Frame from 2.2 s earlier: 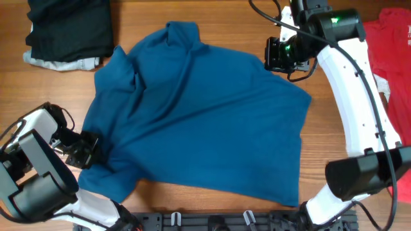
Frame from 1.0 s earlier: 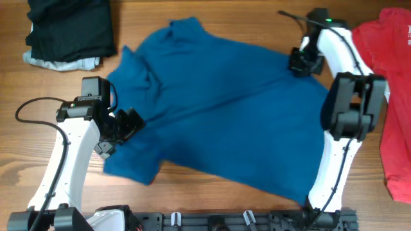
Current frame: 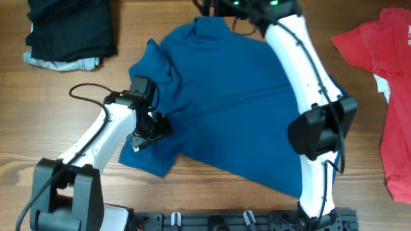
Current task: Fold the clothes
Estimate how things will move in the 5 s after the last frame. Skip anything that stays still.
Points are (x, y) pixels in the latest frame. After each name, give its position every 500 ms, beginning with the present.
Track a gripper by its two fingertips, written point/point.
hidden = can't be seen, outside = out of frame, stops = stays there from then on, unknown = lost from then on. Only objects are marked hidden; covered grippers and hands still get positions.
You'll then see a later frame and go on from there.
blue T-shirt: (241, 109) (241, 109) (241, 109) (242, 110) (242, 114) (243, 117) (243, 117) (243, 117) (242, 120) stops
robot's left gripper: (148, 144)/(170, 134) (146, 148)/(171, 137) (146, 149)/(171, 137) (145, 148)/(172, 136) (145, 148)/(173, 134) (145, 148)/(173, 135) (145, 149)/(172, 136) (145, 149)/(172, 136) (145, 149)/(172, 136) (144, 149)/(172, 136) (183, 111)/(211, 109)
robot's right gripper: outside (192, 28)/(215, 29) (193, 29)/(207, 28) (207, 33)/(207, 33) (207, 85)/(220, 83) (232, 54)/(260, 58) (217, 69)/(239, 68) (226, 74)/(230, 74) (231, 89)/(231, 89) (209, 105)/(227, 100) (270, 77)/(290, 83)

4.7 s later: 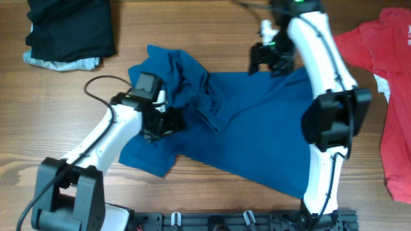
robot's left gripper: (164, 135)/(186, 127) (188, 100)/(214, 97) (189, 100)/(189, 100) (155, 112)/(156, 112) (136, 123)/(164, 110) (139, 129)/(166, 115) (139, 130)/(167, 116) (139, 130)/(167, 117) stops
robot's right gripper: (250, 74)/(270, 76) (264, 85)/(284, 91) (264, 87)/(283, 93) (264, 85)/(282, 92) (317, 72)/(337, 86) (339, 82)/(354, 102) (344, 83)/(353, 104) (342, 90)/(348, 104) (358, 104)/(359, 106) (330, 127)/(334, 131) (354, 98)/(368, 124)

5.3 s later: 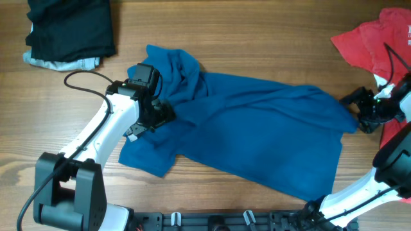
blue T-shirt: (237, 126) (237, 126) (233, 127) (233, 127) (233, 127) (233, 127) (233, 127) (231, 127) (229, 128) stops
robot's left gripper: (141, 133)/(169, 119) (141, 133)/(169, 119) (141, 132)/(169, 118) (142, 131)/(169, 117) (142, 131)/(169, 117) (142, 131)/(169, 117) (142, 130)/(169, 117) (144, 125)/(171, 112) (165, 94)/(188, 89) (153, 88)/(153, 88) (138, 94)/(138, 94)
robot's right gripper: (341, 101)/(352, 120) (348, 108)/(349, 110) (296, 138)/(301, 142) (313, 84)/(337, 103) (306, 96)/(317, 102) (307, 100)/(319, 106) (304, 107)/(305, 107) (260, 139)/(272, 142) (259, 123)/(289, 133) (253, 148)/(253, 148) (258, 148)/(259, 148)

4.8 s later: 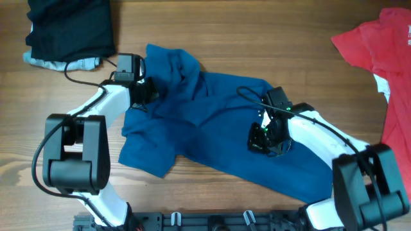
blue T-shirt: (229, 128) (224, 126) (209, 123) (199, 122) stops
robot's left gripper: (152, 93)/(152, 93) (135, 92)/(135, 92) (94, 110)/(94, 110) (90, 123)/(90, 123) (79, 134)/(79, 134) (73, 125)/(76, 119) (107, 108)/(107, 108) (108, 110)/(108, 110) (87, 118)/(87, 118) (88, 106)/(102, 87) (124, 118)/(142, 110)
robot's right gripper: (251, 151)/(251, 151) (264, 147)/(264, 147) (278, 126)/(281, 128) (290, 101)/(290, 101) (301, 137)/(301, 137) (307, 136)/(307, 136) (302, 138)/(302, 138) (300, 130)/(300, 130) (317, 134)/(317, 134) (309, 91)/(329, 109) (279, 99)/(301, 112)

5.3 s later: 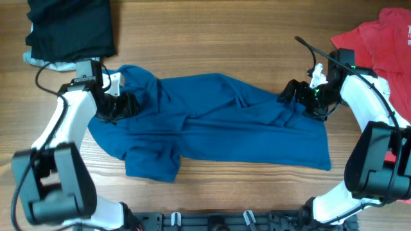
blue T-shirt: (201, 121) (201, 121) (202, 121) (202, 121) (203, 120) (211, 105) (217, 95) (220, 92) (219, 107) stops
robot's left gripper: (124, 114)/(141, 110) (125, 120)/(144, 118) (132, 124)/(145, 123) (137, 123)/(137, 123) (134, 112)/(134, 112) (100, 39)/(100, 39) (97, 16)/(97, 15) (98, 12)/(99, 12) (100, 33)/(103, 31) (149, 48)/(168, 45) (147, 58)/(164, 55)
robot's right gripper: (279, 100)/(302, 113) (279, 100)/(302, 113) (281, 100)/(301, 111) (284, 109)/(294, 115) (294, 94)/(294, 94) (335, 32)/(335, 32) (336, 29)/(336, 29) (347, 30)/(347, 30) (351, 43)/(352, 43) (333, 39)/(358, 57) (330, 39)/(354, 56)

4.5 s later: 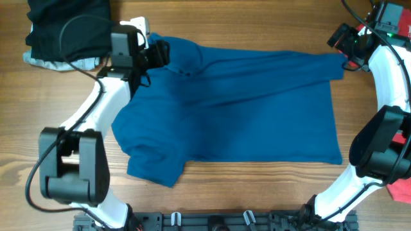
robot's left gripper: (149, 48)/(168, 45) (147, 58)/(164, 55) (149, 57)/(163, 55) (152, 57)/(164, 56) (158, 54)/(158, 54) (131, 46)/(131, 46) (130, 58)/(130, 58) (131, 64)/(131, 64) (131, 65)/(131, 65) (131, 65)/(131, 65) (129, 68)/(129, 68)
robot's right gripper: (333, 39)/(358, 57) (330, 39)/(354, 56) (330, 39)/(354, 56) (330, 39)/(353, 57) (330, 39)/(353, 57) (327, 43)/(350, 62) (305, 26)/(323, 39) (301, 32)/(318, 43) (310, 39)/(321, 45) (317, 43)/(317, 43) (325, 43)/(325, 43)

